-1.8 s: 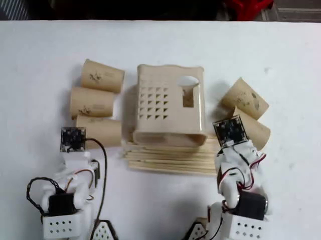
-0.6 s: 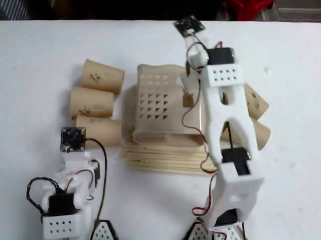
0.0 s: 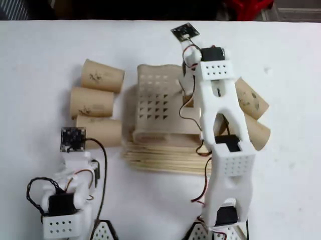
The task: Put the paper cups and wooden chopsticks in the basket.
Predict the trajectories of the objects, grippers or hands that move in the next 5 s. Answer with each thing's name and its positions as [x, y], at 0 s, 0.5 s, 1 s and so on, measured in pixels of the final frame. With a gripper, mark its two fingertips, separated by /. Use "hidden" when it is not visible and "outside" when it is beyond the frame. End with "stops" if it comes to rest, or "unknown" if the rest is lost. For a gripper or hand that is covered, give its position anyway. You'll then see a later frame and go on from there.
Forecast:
beige plastic basket: [171, 105] [171, 97] [175, 89] [184, 83] [182, 88] [163, 85] [154, 67] [167, 62] [171, 66] [170, 67] [162, 54]
left gripper: [86, 167]/[80, 167] [86, 167]/[80, 167] [87, 167]/[81, 167] [89, 167]/[83, 167] [92, 166]/[85, 166] [83, 155]/[60, 136] [110, 106]/[83, 88] [123, 39]/[99, 29] [134, 39]/[115, 38] [143, 52]/[129, 58] [142, 52]/[132, 54]
right gripper: [187, 92]/[203, 85] [192, 83]/[205, 79] [200, 70]/[213, 66] [213, 50]/[229, 42] [212, 50]/[231, 38] [183, 50]/[200, 37] [176, 37]/[191, 27] [190, 34]/[206, 24] [194, 38]/[208, 26] [197, 46]/[207, 32] [201, 55]/[209, 46]

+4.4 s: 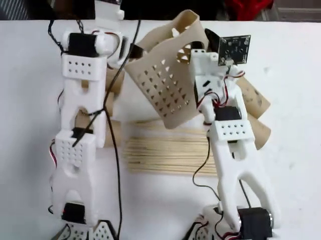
beige plastic basket: [172, 70] [163, 56] [155, 43] [154, 48] [155, 58] [152, 64] [145, 66] [142, 67] stops
brown paper cup: [103, 76] [101, 81] [100, 85] [91, 95] [81, 106] [77, 112] [77, 113] [77, 114] [77, 114] [79, 113] [81, 111]
brown paper cup: [92, 103] [92, 104] [92, 106] [79, 120] [63, 138] [57, 144] [59, 143] [61, 142] stops
brown paper cup: [98, 132] [99, 132] [99, 132] [103, 150] [107, 172] [108, 181] stops
left gripper: [143, 52]/[128, 59] [142, 52]/[131, 55] [141, 52]/[135, 51] [143, 56]/[138, 54] [146, 61]/[141, 58] [135, 59]/[126, 56] [116, 52]/[99, 50] [73, 60]/[55, 56] [54, 87]/[38, 85] [60, 104]/[48, 105] [68, 107]/[58, 109]
right gripper: [196, 44]/[207, 29] [200, 54]/[209, 43] [205, 63]/[211, 57] [222, 82]/[230, 79] [241, 103]/[252, 103] [243, 114]/[255, 114] [233, 118]/[246, 115] [208, 121]/[219, 116] [206, 107]/[221, 101] [221, 93]/[237, 89] [228, 90]/[245, 89]

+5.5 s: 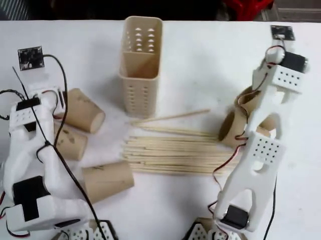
brown paper cup: [257, 101] [267, 71] [198, 15] [175, 6] [168, 9] [158, 22] [142, 35] [142, 37] [144, 32] [150, 18] [138, 19]
right gripper: [255, 91]/[263, 93] [278, 69]/[286, 71] [213, 17]/[222, 16] [188, 11]/[196, 8] [180, 16]/[189, 14] [170, 26]/[179, 24] [155, 36]/[163, 33] [155, 36]/[163, 33] [160, 31]/[169, 28] [166, 17]/[174, 15] [153, 17]/[161, 14]

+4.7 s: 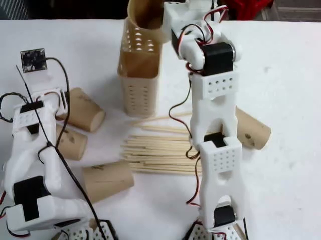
brown paper cup: [149, 18] [131, 20] [134, 25] [144, 24] [141, 26] [141, 26] [141, 26] [142, 30] [142, 34] stops
right gripper: [165, 17]/[173, 15] [145, 16]/[153, 13] [145, 21]/[153, 18] [148, 14]/[165, 12] [146, 6]/[163, 7] [146, 23]/[163, 20] [138, 51]/[155, 45] [136, 53]/[152, 47] [141, 46]/[155, 40] [152, 34]/[166, 28] [157, 52]/[172, 46]

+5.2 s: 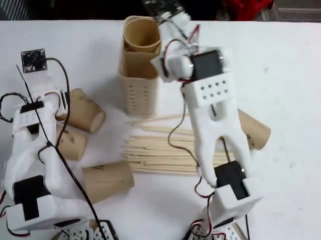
beige plastic basket: [141, 67] [143, 67] [150, 70] [154, 72] [159, 75] [167, 83] [180, 87] [185, 89] [186, 89] [184, 85] [180, 74]
brown paper cup: [81, 111] [81, 111] [83, 110] [90, 107] [94, 105] [90, 104] stops
brown paper cup: [142, 36] [144, 36] [151, 39] [156, 41] [162, 43] [170, 45] [189, 54] [197, 58] [198, 58] [196, 54] [197, 49]
wooden chopstick: [168, 118] [168, 118] [169, 121] [171, 125] [172, 129] [171, 128] [171, 130] [171, 130] [171, 130] [171, 130] [171, 128]
left gripper: [68, 108]/[60, 109] [68, 108]/[60, 109] [77, 105]/[69, 106] [109, 92]/[102, 91] [137, 81]/[130, 79] [147, 76]/[141, 73] [150, 75]/[144, 72] [151, 74]/[145, 71] [146, 76]/[140, 73] [135, 74]/[129, 71] [117, 73]/[111, 71]
right gripper: [158, 67]/[173, 60] [152, 73]/[163, 67] [165, 73]/[175, 70] [167, 77]/[177, 74] [167, 80]/[178, 76] [165, 77]/[178, 74] [198, 61]/[212, 58] [210, 54]/[225, 49] [206, 59]/[220, 54] [204, 58]/[216, 54] [207, 55]/[217, 54]

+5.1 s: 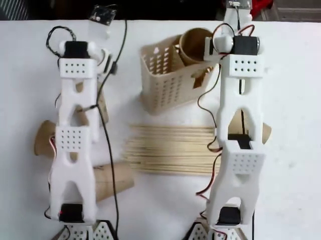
beige plastic basket: [180, 71] [179, 71] [179, 72] [189, 73] stops
brown paper cup: [60, 141] [60, 141] [60, 141] [60, 141] [60, 141] [60, 141] [60, 141] [60, 141] [59, 140] [54, 137] [53, 137]
brown paper cup: [197, 49] [198, 52] [198, 54] [211, 56] [211, 50] [207, 53] stops
brown paper cup: [246, 128] [246, 128] [246, 127] [246, 127] [246, 127] [246, 127] [246, 127] [246, 127] [246, 127] [248, 125] [246, 121]
left gripper: [113, 73]/[107, 71] [100, 79]/[94, 77] [99, 80]/[93, 79] [95, 64]/[88, 63] [91, 56]/[85, 56] [89, 61]/[82, 60] [76, 86]/[66, 83] [71, 115]/[57, 111] [78, 152]/[58, 145] [70, 150]/[56, 140] [69, 149]/[56, 140]
right gripper: [208, 54]/[217, 54] [206, 60]/[215, 61] [202, 65]/[213, 65] [219, 66]/[228, 64] [213, 61]/[224, 58] [217, 55]/[232, 53] [234, 80]/[250, 79] [240, 104]/[257, 104] [228, 127]/[246, 125] [233, 123]/[245, 121] [228, 116]/[239, 114]

